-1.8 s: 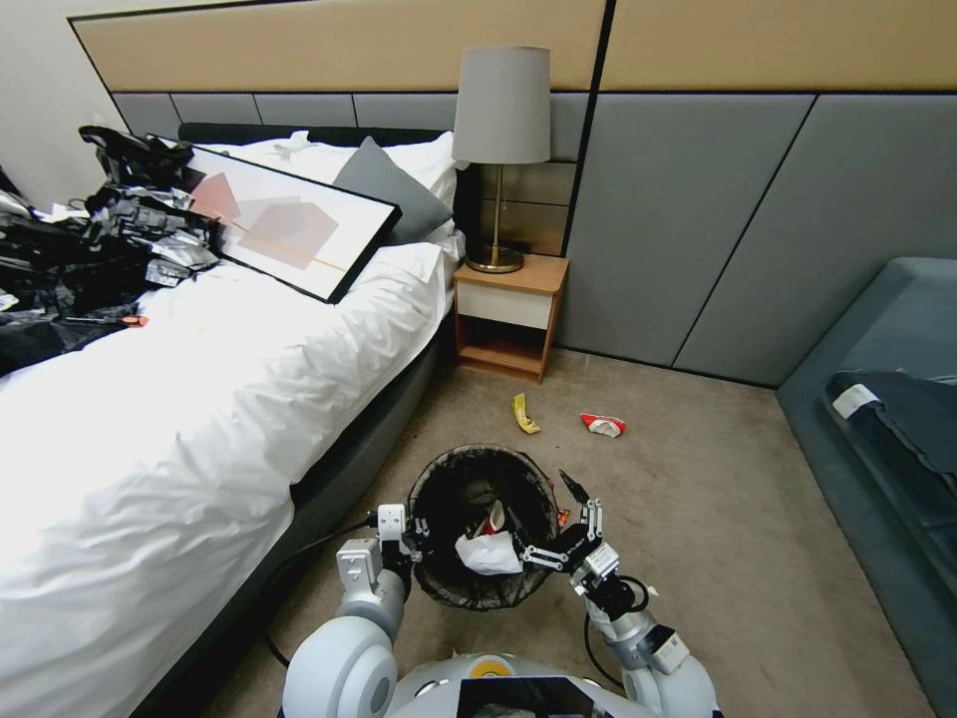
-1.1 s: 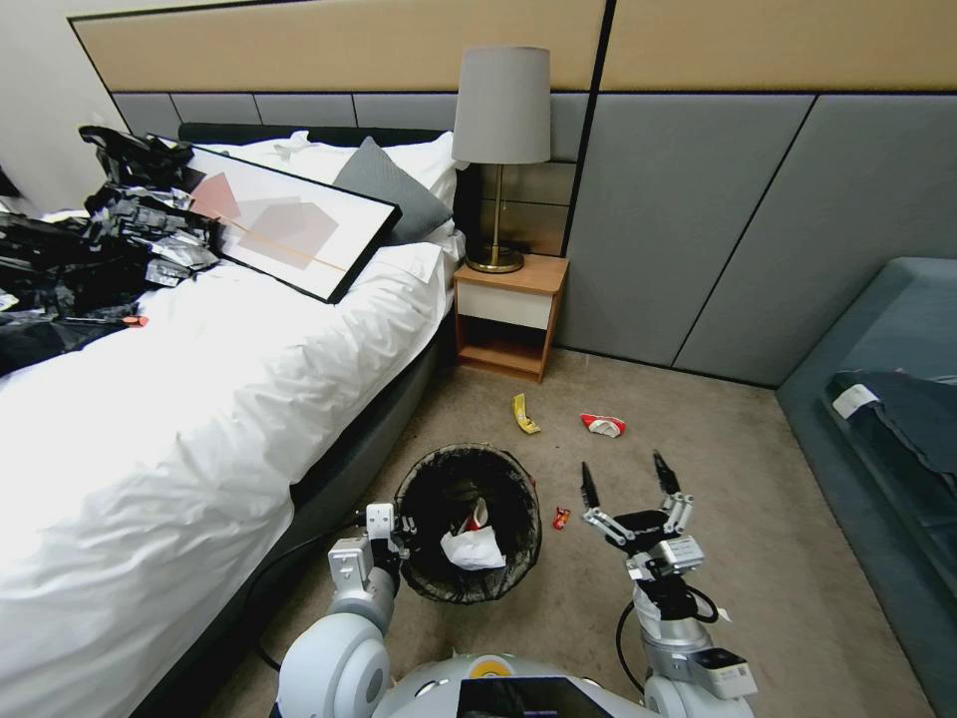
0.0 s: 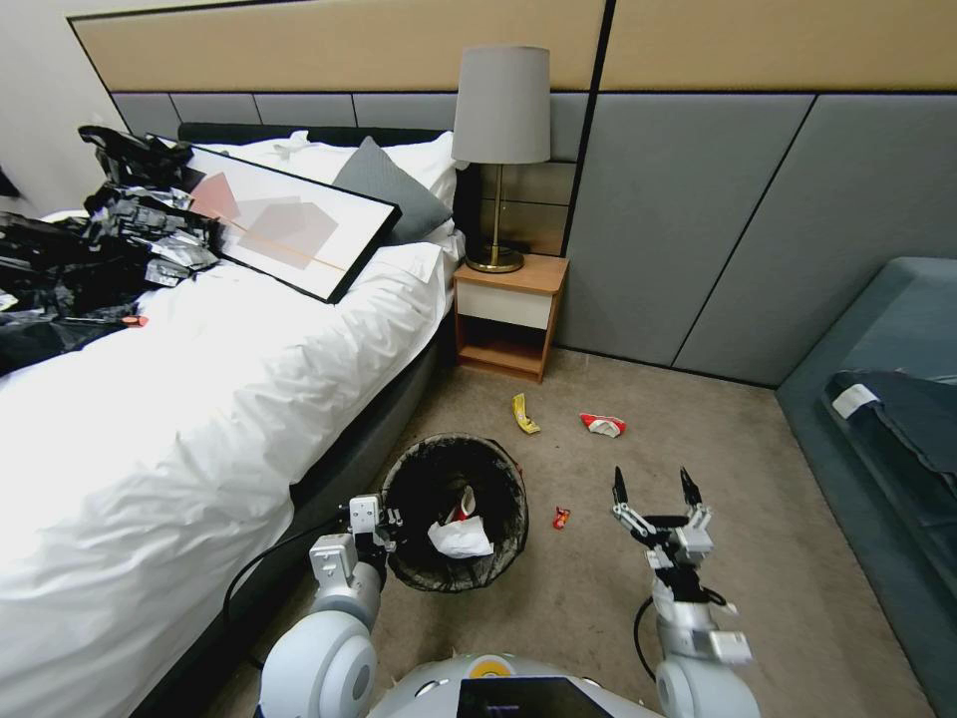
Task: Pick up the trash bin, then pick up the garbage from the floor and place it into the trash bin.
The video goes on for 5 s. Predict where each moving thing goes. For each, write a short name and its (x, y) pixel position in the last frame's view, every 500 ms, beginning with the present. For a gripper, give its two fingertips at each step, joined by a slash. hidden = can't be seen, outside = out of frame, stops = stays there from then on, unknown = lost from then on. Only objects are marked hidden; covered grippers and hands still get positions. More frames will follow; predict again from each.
robot's right gripper: (675, 467)/(614, 467) (631, 442)/(583, 441) (586, 477)/(548, 474) (571, 497)/(535, 495) (572, 507)/(536, 506) (577, 504)/(541, 503) (574, 514)/(540, 512) (575, 520)/(541, 518) (567, 519)/(551, 519) (562, 519)/(562, 519) (568, 519)/(567, 519)

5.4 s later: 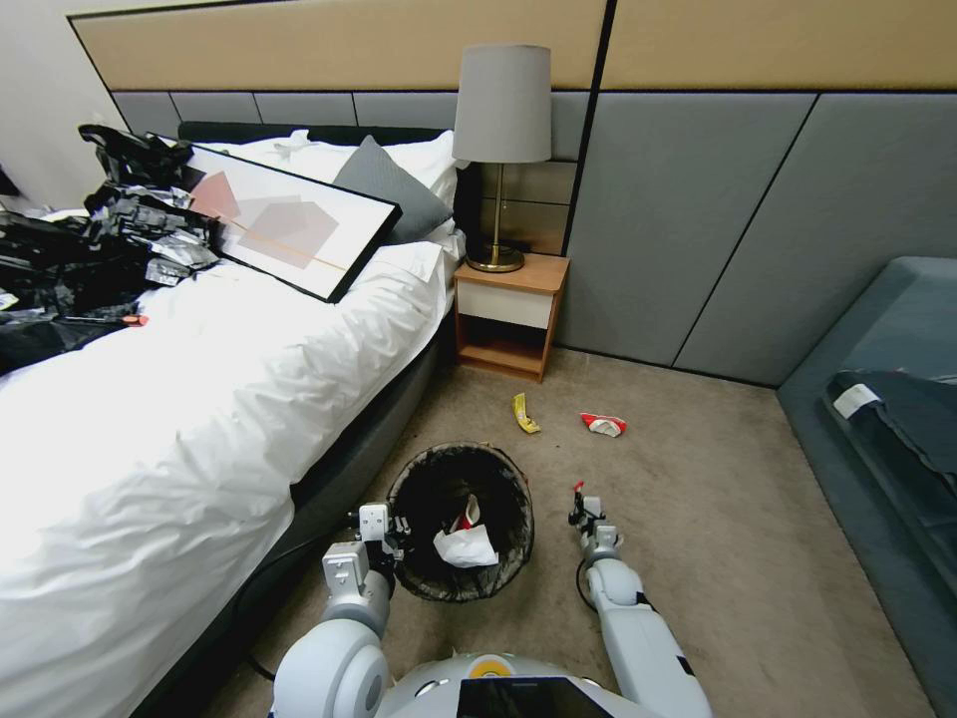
small red wrapper: (579, 491) (544, 408) (475, 457) (457, 492) (457, 506) (457, 518) (459, 546) (462, 549) (461, 545) (457, 539) (453, 533)
robot's right gripper: (578, 483)/(577, 483) (540, 414)/(540, 415) (461, 477)/(461, 477) (453, 507)/(452, 507) (463, 500)/(452, 516) (479, 487)/(447, 533) (484, 485)/(449, 535) (493, 472)/(457, 519) (508, 459)/(469, 505) (618, 444)/(556, 459) (669, 474)/(606, 471)

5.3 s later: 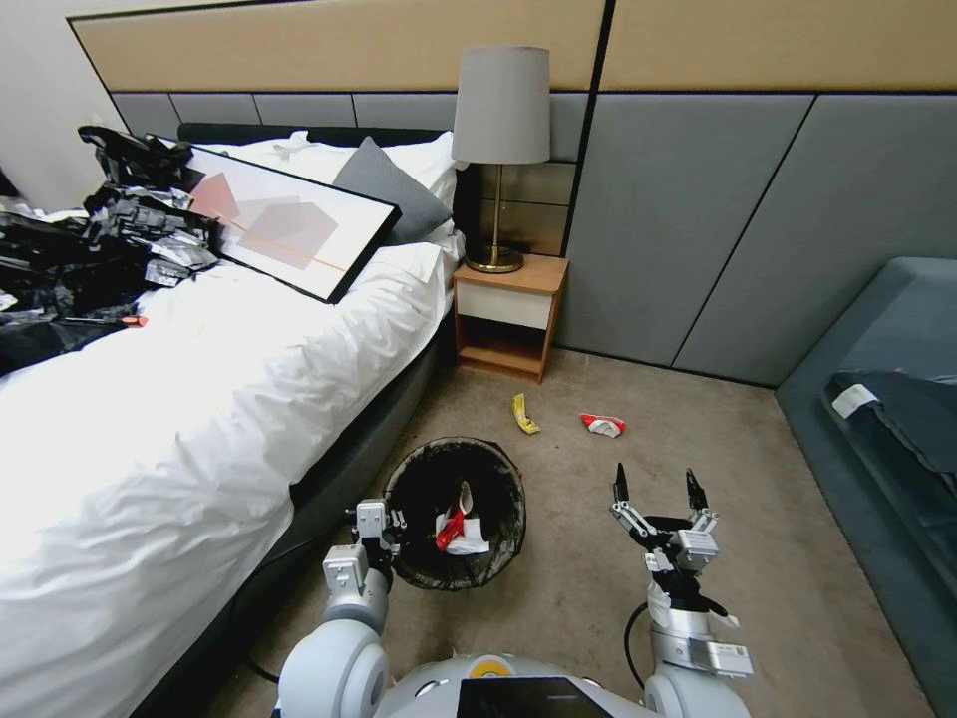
red and white pouch: (603, 425) (600, 424) (582, 419) (563, 414) (558, 415) (558, 420) (565, 446) (574, 476) stops
robot's right gripper: (683, 471)/(617, 467) (686, 468)/(619, 464) (687, 467)/(620, 463) (685, 465)/(619, 461) (679, 464)/(614, 463) (676, 464)/(611, 463) (674, 465)/(610, 464) (672, 462)/(607, 462) (668, 460)/(604, 461) (665, 420)/(603, 427) (595, 438)/(559, 465)

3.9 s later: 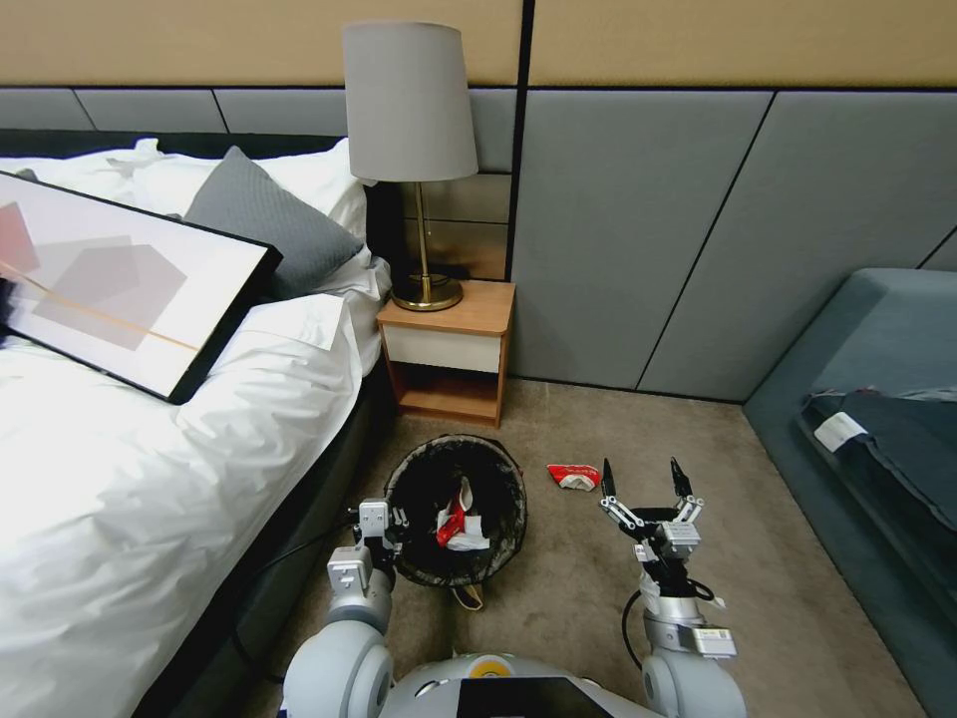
robot's right gripper: (668, 460)/(604, 462) (672, 433)/(607, 437) (605, 431)/(564, 454) (574, 457)/(553, 490) (585, 467)/(567, 497) (593, 461)/(571, 488) (592, 455)/(569, 479) (586, 456)/(564, 480) (584, 468)/(562, 492) (585, 465)/(561, 487) (576, 472)/(557, 487)

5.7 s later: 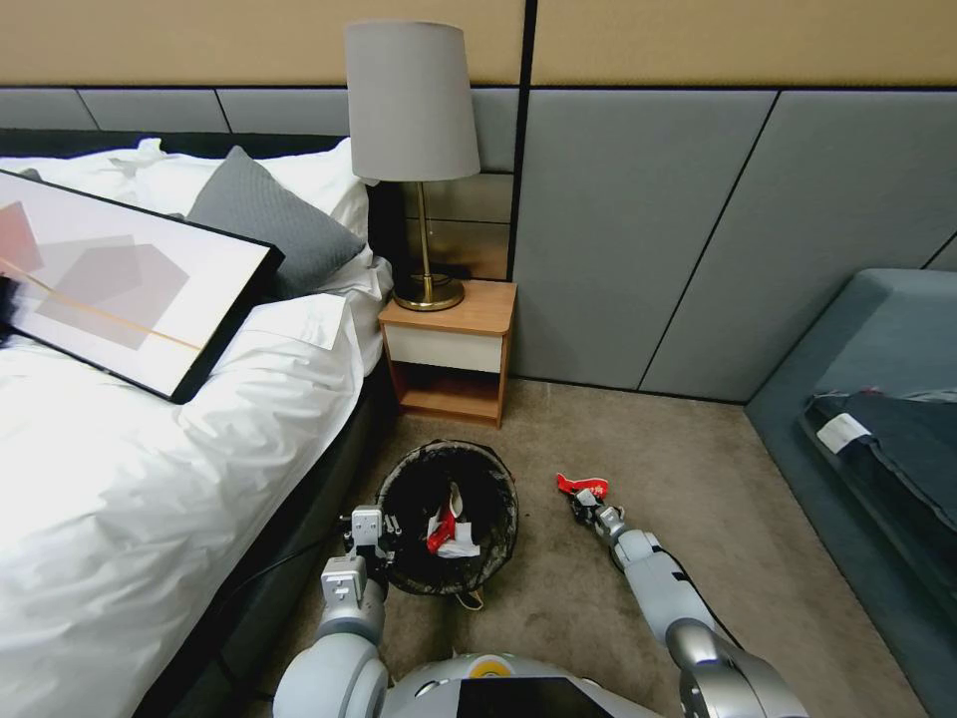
red and white pouch: (583, 486) (586, 483) (564, 454) (526, 410) (499, 412) (478, 444) (458, 477) (452, 492) (446, 507) (439, 517) (431, 520)
robot's right gripper: (572, 494)/(570, 495) (572, 493)/(571, 494) (570, 437)/(569, 437) (543, 380)/(542, 380) (445, 450)/(444, 451) (430, 493)/(429, 494) (442, 497)/(441, 498) (441, 507)/(440, 508) (445, 506)/(437, 517) (460, 492)/(433, 532) (471, 487)/(436, 539)

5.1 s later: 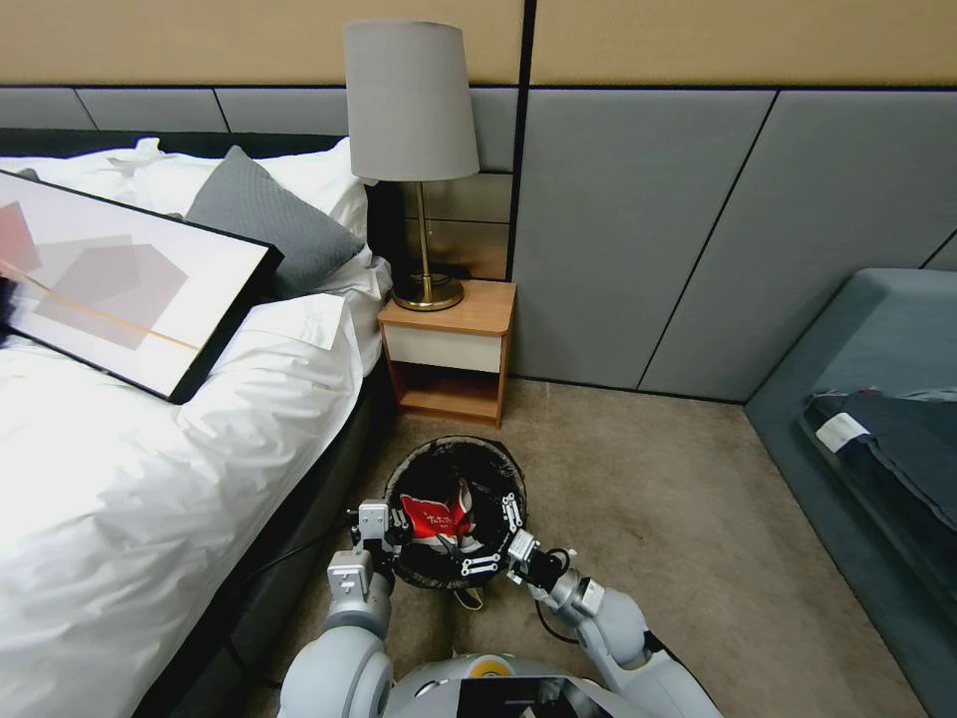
black trash bin: (455, 513) (450, 511) (445, 509) (444, 508) (444, 507) (445, 508) (450, 513) (471, 536) (502, 574) (515, 589) (513, 585)
small red wrapper: (450, 524) (448, 522) (446, 521) (446, 520) (446, 519) (447, 520) (454, 525) (476, 550) (507, 593) (521, 611) (519, 604)
red and white pouch: (429, 521) (425, 519) (421, 518) (420, 517) (420, 516) (421, 517) (426, 521) (445, 541) (473, 575) (483, 590) (481, 585)
robot's left gripper: (395, 490)/(395, 490) (388, 491)/(389, 491) (385, 488)/(386, 488) (383, 488)/(383, 488) (383, 487)/(383, 487) (384, 487)/(385, 487) (388, 489)/(388, 489) (415, 500)/(415, 500) (449, 540)/(449, 540) (457, 546)/(457, 546) (450, 535)/(451, 535)
robot's right gripper: (474, 484)/(439, 536) (577, 411)/(517, 437) (645, 414)/(578, 427) (664, 430)/(600, 435) (664, 424)/(601, 429) (661, 418)/(598, 425) (655, 415)/(592, 422) (648, 411)/(585, 420) (648, 410)/(586, 419) (671, 425)/(612, 425) (661, 447)/(611, 445)

